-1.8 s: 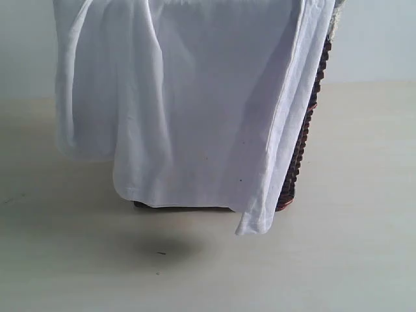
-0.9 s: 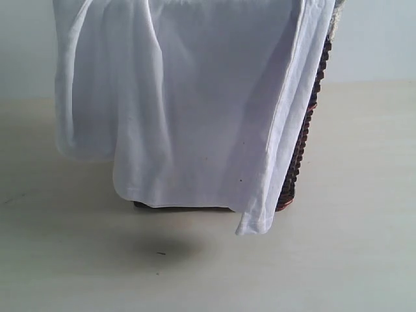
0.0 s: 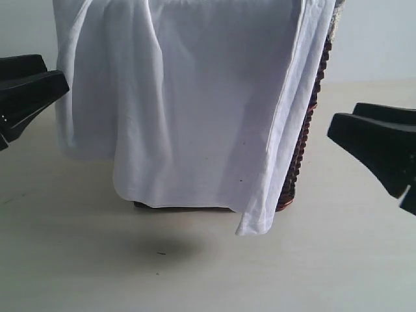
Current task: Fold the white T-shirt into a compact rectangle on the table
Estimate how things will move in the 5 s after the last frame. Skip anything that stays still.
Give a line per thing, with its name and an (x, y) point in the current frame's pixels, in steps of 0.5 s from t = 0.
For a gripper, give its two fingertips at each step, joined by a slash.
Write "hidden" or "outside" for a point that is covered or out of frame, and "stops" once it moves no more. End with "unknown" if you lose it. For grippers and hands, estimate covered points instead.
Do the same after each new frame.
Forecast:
white T-shirt with red lettering: (192, 96) (192, 96) (192, 96) (191, 95) (189, 95) (183, 85) (169, 45) hidden hidden (208, 156) (188, 151)
dark brown wicker basket: (205, 97) (205, 97) (205, 97) (205, 97) (205, 97) (205, 97) (204, 98) (198, 102) (194, 104) hidden hidden
robot's left gripper: (47, 63)/(69, 82) (87, 57)/(113, 83) (82, 64)/(110, 89) (81, 71)/(106, 92) (84, 82)/(108, 106) (101, 95)/(102, 96) outside outside outside outside outside
robot's right gripper: (325, 123)/(348, 111) (287, 112)/(310, 101) (254, 135)/(280, 123) (287, 119)/(301, 118) (259, 130)/(286, 120) (262, 101)/(263, 101) outside outside outside outside outside

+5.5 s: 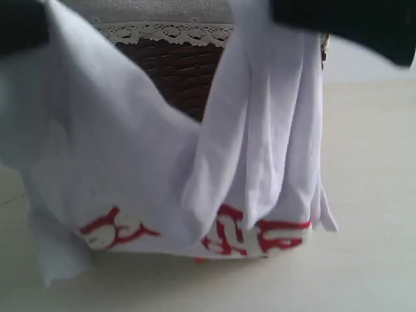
white T-shirt with red lettering: (169, 146) (194, 191) (204, 159) (203, 141) (199, 126) (276, 111) (272, 170) (223, 223) (194, 241) (192, 244) (192, 244)
dark brown wicker basket: (194, 104) (201, 89) (197, 72) (196, 68) stops
robot's left gripper: (55, 39)/(56, 41) (160, 86)/(161, 87) (162, 61)/(163, 61) (152, 64)/(153, 65) (110, 31)/(111, 31) outside (205, 199)/(206, 200) outside (7, 276)/(75, 295) (39, 253)/(103, 274) (122, 228)/(173, 253)
robot's right gripper: (264, 18)/(265, 17) (267, 74)/(268, 74) (261, 41)/(262, 41) (266, 46)/(267, 46) (294, 3)/(295, 3) outside outside (114, 117)/(116, 116) (143, 102)/(174, 78) (253, 145)/(287, 126) (246, 155)/(280, 139)

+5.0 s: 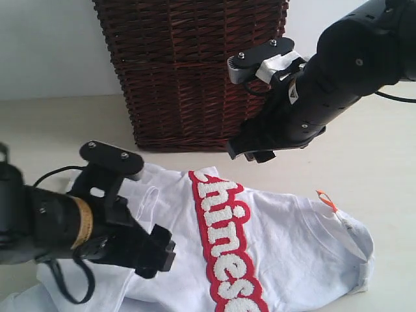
white T-shirt with red lettering: (192, 244) (192, 244) (192, 244) (192, 244) (182, 240) (155, 238) (129, 237) (124, 237) (121, 236) (118, 235) (117, 232)
robot's left gripper: (122, 228)/(173, 253) (139, 219)/(158, 224) (130, 209)/(155, 213) (125, 205)/(129, 206) (14, 119)/(19, 120) outside outside outside outside/(26, 294) outside outside
robot's right gripper: (246, 155)/(280, 139) (246, 155)/(279, 138) (245, 155)/(278, 139) (247, 172)/(278, 155) (247, 170)/(277, 154) (244, 166)/(273, 149) (243, 166)/(273, 150) (244, 168)/(274, 151) (253, 195)/(277, 180) (267, 209)/(271, 207) (265, 202)/(266, 202)

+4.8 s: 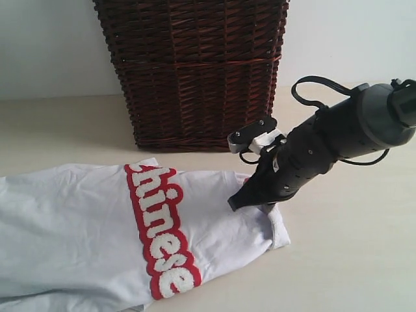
white T-shirt with red lettering: (117, 234) (118, 233) (121, 239) (122, 244) (114, 248) (106, 251) (100, 253) (91, 260) (75, 276) stops
robot's left gripper: outside outside outside/(30, 208) (9, 185)/(45, 186) (17, 165)/(52, 166) (19, 166)/(53, 166) (15, 176)/(50, 177) (7, 150)/(37, 150) outside outside outside
robot's right gripper: (262, 204)/(263, 203) (270, 200)/(271, 200) (261, 190)/(287, 181) (242, 266)/(244, 265) outside (216, 240)/(245, 216) (188, 252)/(208, 236) (146, 227)/(147, 225) outside (138, 249)/(159, 209) (154, 307)/(176, 270)

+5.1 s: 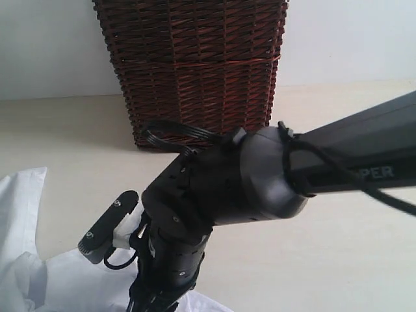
white T-shirt with red lettering: (78, 276) (107, 261) (136, 239) (127, 231) (123, 231) (112, 221) (88, 195) (79, 201) (70, 194) (66, 195) (64, 205)
robot's left gripper: outside outside outside (58, 150)/(80, 153) (118, 195)/(133, 206) (129, 197)/(130, 199) (115, 147)/(117, 148) (109, 158)/(111, 159) (114, 147)/(116, 147) (42, 115)/(67, 106) (44, 235)/(45, 235)
robot's right gripper: (153, 307)/(173, 274) (180, 248)/(181, 246) (166, 173)/(168, 169) (168, 193)/(182, 164) (236, 192)/(256, 171) (226, 192)/(236, 181) (195, 236)/(205, 226) (59, 276)/(61, 274) (149, 250)/(149, 250) (129, 265)/(132, 262) (187, 145)/(188, 144)

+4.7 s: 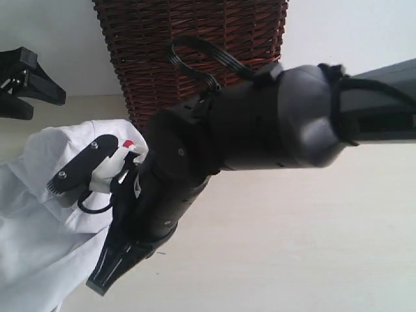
robot's left gripper: (33, 116)/(64, 104) outside (10, 293)/(18, 296) (8, 303)/(16, 307) outside outside/(1, 286) outside/(21, 296) outside outside outside/(39, 199) (33, 178)/(60, 171)
robot's right gripper: (126, 247)/(132, 239) (213, 107)/(213, 107) (213, 103)/(213, 103) (213, 103)/(213, 103) (215, 105)/(215, 104) (225, 101)/(225, 101) (226, 102)/(226, 102) (229, 109)/(229, 109) (232, 124)/(232, 124) (233, 129)/(233, 128) (230, 130)/(231, 130)

